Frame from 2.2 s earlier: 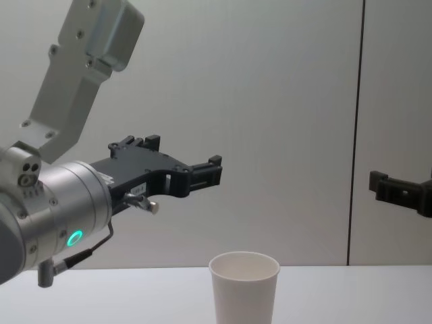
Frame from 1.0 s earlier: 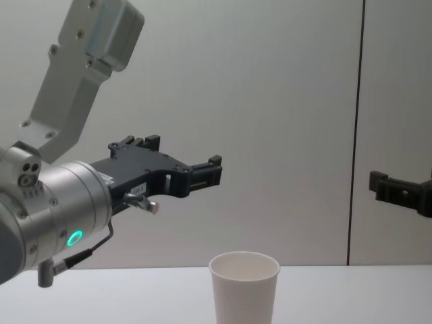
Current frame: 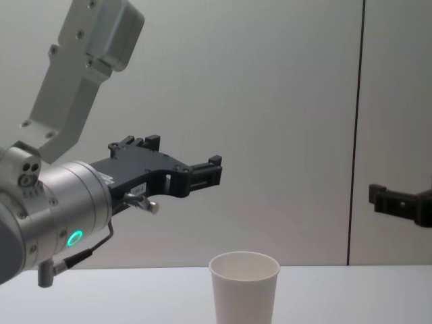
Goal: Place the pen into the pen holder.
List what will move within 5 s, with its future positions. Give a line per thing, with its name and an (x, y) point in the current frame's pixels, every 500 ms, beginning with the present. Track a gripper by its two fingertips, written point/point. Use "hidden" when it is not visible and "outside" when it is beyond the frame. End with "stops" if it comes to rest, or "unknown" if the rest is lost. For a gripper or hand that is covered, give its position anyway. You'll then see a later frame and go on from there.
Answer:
black marker with red ends: hidden hidden hidden hidden hidden hidden hidden hidden (359, 323) (371, 316) (376, 280)
right gripper: (375, 193)/(431, 189) (366, 226)/(426, 220) (358, 260)/(420, 251) (353, 279)/(416, 270) outside outside outside outside outside (352, 287)/(369, 281) (348, 252)/(364, 245)

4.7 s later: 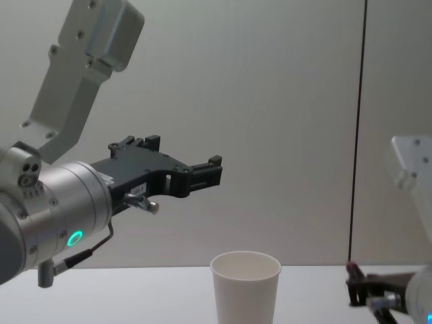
black marker with red ends: (379, 312) (373, 259) (348, 218) (323, 191) (299, 189) (280, 189) (267, 193) (254, 198) (244, 204) (241, 230) (240, 261)
right gripper: (352, 287)/(369, 281) (346, 228)/(362, 221) (322, 186)/(338, 180) (298, 159)/(314, 153) (275, 157)/(290, 151) (258, 159)/(273, 153) (245, 164)/(260, 158) (234, 169)/(248, 163) (224, 176)/(238, 170) (217, 185)/(236, 174) (209, 194)/(236, 178)

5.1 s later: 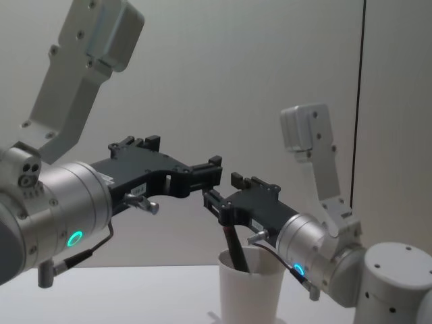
black marker with red ends: (240, 267) (238, 283) stops
left gripper: (155, 142)/(217, 164) (155, 142)/(217, 164) (155, 142)/(217, 164) (155, 142)/(217, 164) (155, 142)/(217, 164) (155, 142)/(217, 164) (155, 147)/(217, 169) (157, 159)/(217, 181) (158, 181)/(215, 201) (146, 212)/(203, 227) (131, 248)/(190, 261)
right gripper: (208, 196)/(236, 179) (203, 197)/(247, 174) (220, 186)/(269, 166) (262, 169)/(316, 160) (302, 174)/(360, 168) (342, 180)/(404, 176) (368, 184)/(430, 182) (372, 186)/(431, 184) (375, 187)/(431, 185) stops

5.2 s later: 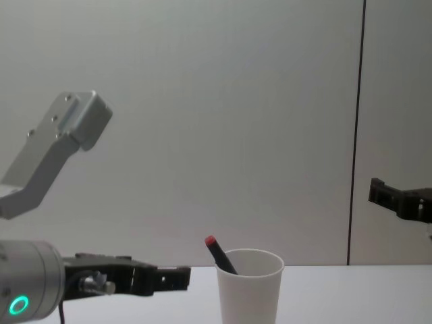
black and silver pen: hidden hidden hidden hidden hidden hidden hidden hidden hidden (114, 312) (102, 256)
left gripper: (126, 263)/(185, 276) (123, 297)/(183, 308) (122, 317)/(181, 323) outside outside outside outside outside outside (93, 316)/(106, 318) (83, 263)/(97, 268)

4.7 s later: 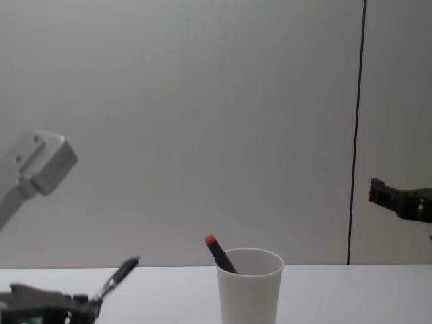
black and silver pen: (102, 294) (101, 231) (121, 169) (158, 137) (177, 127) (196, 126) (222, 124) (236, 124) (246, 123) stops
left gripper: (84, 301)/(97, 305) (82, 238)/(97, 243) (101, 179)/(116, 184) (138, 146)/(153, 151) (158, 136)/(173, 141) (176, 134)/(191, 139) (202, 133)/(216, 138) (215, 132)/(229, 137) (224, 131)/(238, 137) stops
right gripper: (375, 187)/(431, 186) (375, 187)/(431, 186) (375, 187)/(431, 186) (375, 187)/(431, 186) (375, 187)/(431, 186) (375, 187)/(431, 186) (375, 187)/(431, 186) (374, 186)/(431, 185) (372, 186)/(431, 184) (351, 167)/(410, 169) (331, 147)/(386, 154)

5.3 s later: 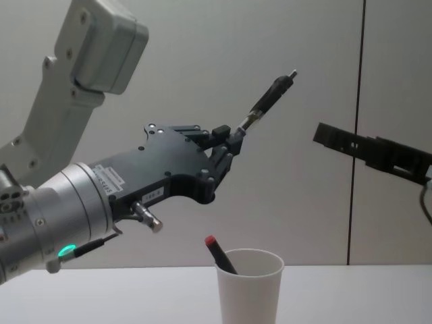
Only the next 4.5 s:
left gripper: (226, 130)/(240, 136) (226, 130)/(240, 136) (226, 130)/(240, 136) (226, 130)/(240, 136) (226, 130)/(240, 136) (226, 130)/(240, 136) (226, 130)/(240, 136) (225, 130)/(241, 138) (224, 128)/(244, 141) (220, 125)/(249, 146)
right gripper: (320, 133)/(370, 145) (307, 115)/(349, 136) (295, 97)/(331, 128) (281, 86)/(317, 124) (258, 80)/(296, 121) (236, 73)/(276, 114) (233, 73)/(265, 106) (241, 79)/(261, 101) (245, 80)/(260, 97) (248, 81)/(260, 95)

